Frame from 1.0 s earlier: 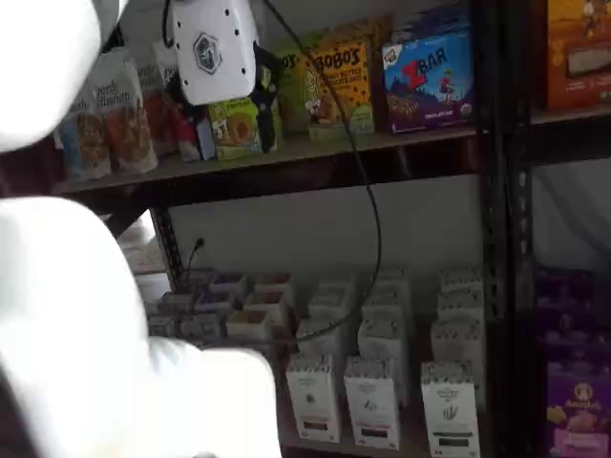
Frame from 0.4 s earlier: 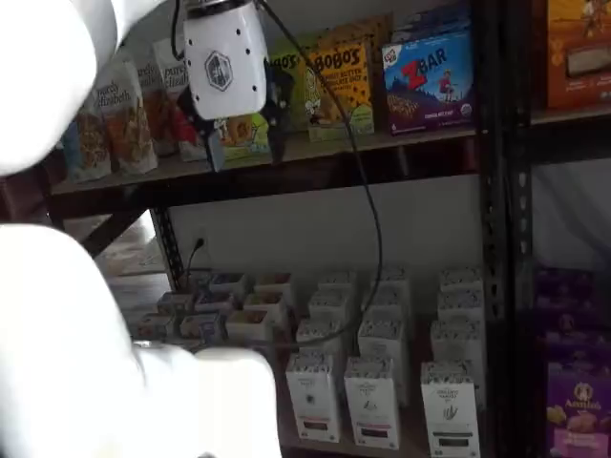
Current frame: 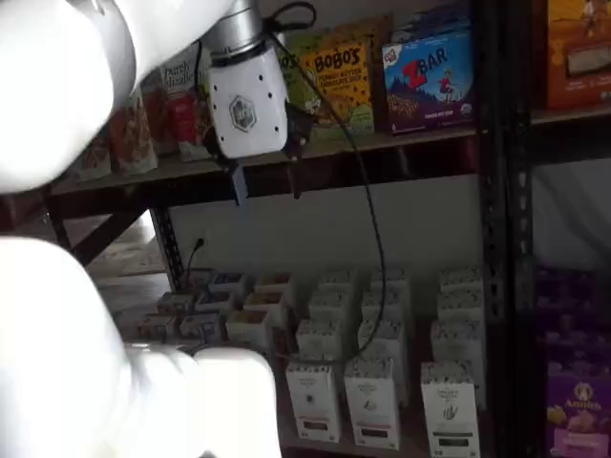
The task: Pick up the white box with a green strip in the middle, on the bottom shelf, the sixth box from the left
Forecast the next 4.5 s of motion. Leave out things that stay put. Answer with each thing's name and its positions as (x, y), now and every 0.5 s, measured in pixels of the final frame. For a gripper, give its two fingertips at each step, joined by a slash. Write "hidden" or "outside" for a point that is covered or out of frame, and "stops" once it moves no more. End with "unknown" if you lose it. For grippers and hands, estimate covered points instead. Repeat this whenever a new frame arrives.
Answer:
gripper: (244, 195)/(296, 189) (262, 242)/(311, 241) (281, 287)/(327, 286) (297, 319)/(342, 317) (311, 350)/(354, 349) (330, 369)/(372, 369) (347, 384)/(390, 382) (355, 391)/(396, 390) (360, 388)/(400, 388) (374, 377)/(413, 377)

